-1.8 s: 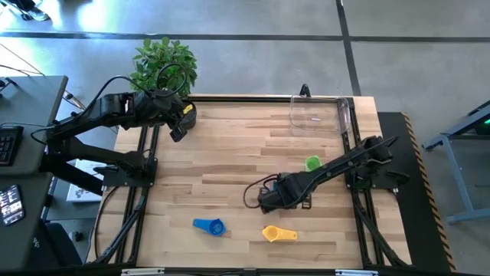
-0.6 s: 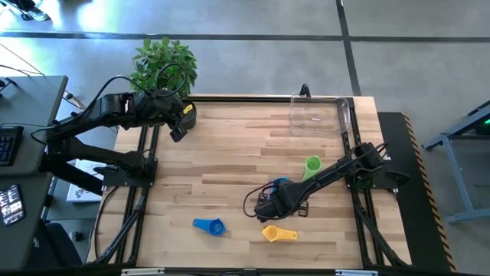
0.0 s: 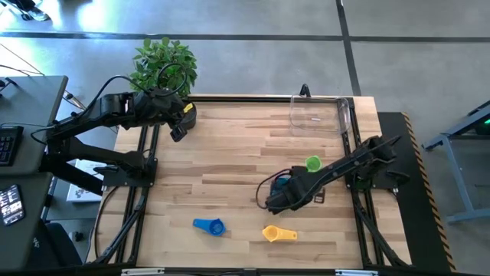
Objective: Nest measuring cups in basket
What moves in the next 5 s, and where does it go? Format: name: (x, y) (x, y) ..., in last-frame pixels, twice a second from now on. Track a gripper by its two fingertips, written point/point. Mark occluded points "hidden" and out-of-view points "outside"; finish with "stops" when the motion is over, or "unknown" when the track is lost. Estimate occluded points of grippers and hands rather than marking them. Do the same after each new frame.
green measuring cup: (311, 169) (311, 169) (311, 169) (311, 170) (311, 170) (305, 174) (298, 180) (291, 185) (287, 187) (283, 190) (280, 192)
robot's right gripper: (293, 189)/(298, 190) (304, 168)/(309, 168) (308, 165)/(314, 164) (304, 160)/(309, 159) (303, 164)/(308, 164) (304, 168)/(304, 168) (295, 168)/(295, 168) (287, 176)/(287, 176) (275, 184)/(275, 184) stops

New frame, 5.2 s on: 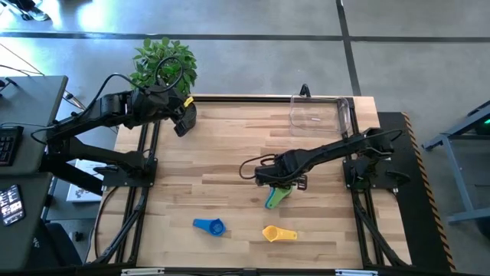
robot's left gripper: (190, 101)/(192, 104) (190, 101)/(192, 105) (188, 122)/(190, 126) (189, 140)/(190, 143) (196, 160)/(197, 163) (202, 174)/(204, 177) (204, 185)/(205, 188) (215, 199)/(217, 205) (216, 210)/(217, 217) (217, 213)/(218, 220) (214, 216)/(215, 223)
robot's right gripper: (276, 184)/(278, 184) (274, 181)/(277, 181) (262, 164)/(265, 164) (260, 152)/(263, 150) (273, 140)/(275, 137) (284, 133)/(286, 130) (292, 122)/(294, 119) stops

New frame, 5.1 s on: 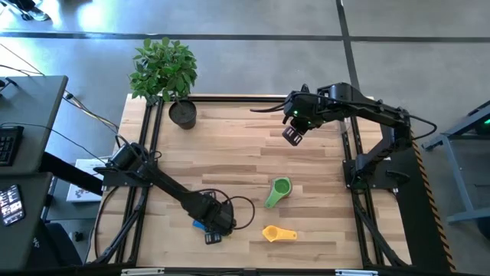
blue measuring cup: (209, 227) (206, 226) (211, 221) (238, 201) (265, 180) (274, 172) (274, 165) (277, 180) (276, 189) stops
robot's left gripper: (214, 216)/(215, 223) (213, 216)/(213, 221) (216, 216)/(217, 217) (246, 195)/(246, 195) (269, 173)/(269, 173) (276, 166)/(276, 166) (275, 156)/(276, 156) (278, 174)/(278, 174) (277, 183)/(277, 183) stops
robot's right gripper: (294, 125)/(296, 122) (294, 125)/(296, 122) (294, 124)/(297, 122) (295, 118)/(298, 116) (298, 109)/(301, 107) (300, 104)/(304, 103) stops

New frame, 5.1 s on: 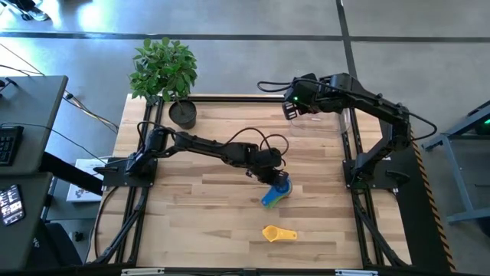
robot's left gripper: (276, 183)/(278, 184) (276, 181)/(279, 182) (275, 183)/(280, 185) (273, 188)/(277, 190) (262, 183)/(265, 186) (261, 187)/(265, 190) (263, 192)/(266, 195) (265, 194)/(268, 197) (257, 186)/(260, 191) (244, 165)/(246, 170) (213, 153)/(214, 159)
robot's right gripper: (301, 103)/(304, 102) (300, 104)/(304, 103) (300, 105)/(304, 103) (300, 105)/(304, 103) (299, 107)/(303, 105) (300, 107)/(303, 105) (300, 107)/(303, 105) (300, 107)/(303, 105) (295, 120)/(298, 118) (292, 148)/(294, 145) (292, 181)/(295, 179)

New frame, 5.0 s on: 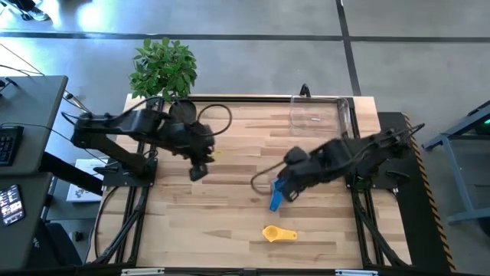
yellow measuring cup: (279, 234) hidden hidden hidden hidden (279, 234) (278, 236) (277, 241) (272, 245) (270, 231) (273, 209)
robot's left gripper: (213, 153)/(214, 159) (192, 153)/(192, 160) (184, 156)/(185, 162) stops
robot's right gripper: (292, 181)/(295, 179) (282, 208)/(284, 206) (276, 224)/(278, 221) (274, 232)/(275, 228) (275, 235)/(276, 231) (271, 233)/(272, 226) (269, 231)/(270, 224) (270, 228)/(271, 227) (270, 231)/(270, 231) (269, 222)/(269, 222) (273, 195)/(273, 195)

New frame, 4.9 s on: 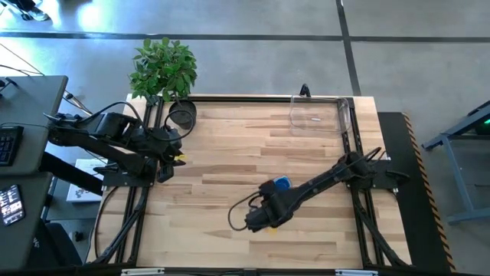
yellow measuring cup: (272, 216) (278, 191) (283, 182) (286, 183) (284, 190) (280, 192) stops
robot's left gripper: (184, 157)/(185, 163) (184, 156)/(184, 162) (177, 153)/(176, 159) (177, 152)/(176, 158) (177, 149)/(176, 156) (181, 159)/(180, 165) (181, 160)/(179, 166) (187, 165)/(185, 171) (191, 169)/(189, 174) stops
robot's right gripper: (274, 203)/(274, 203) (277, 176)/(277, 176) (292, 163)/(292, 163) (294, 174)/(294, 174) (292, 182)/(292, 182) (288, 184)/(288, 184) (289, 184)/(289, 184) (288, 187)/(288, 187) (285, 186)/(289, 187) (286, 186)/(290, 187) (281, 191)/(285, 191)

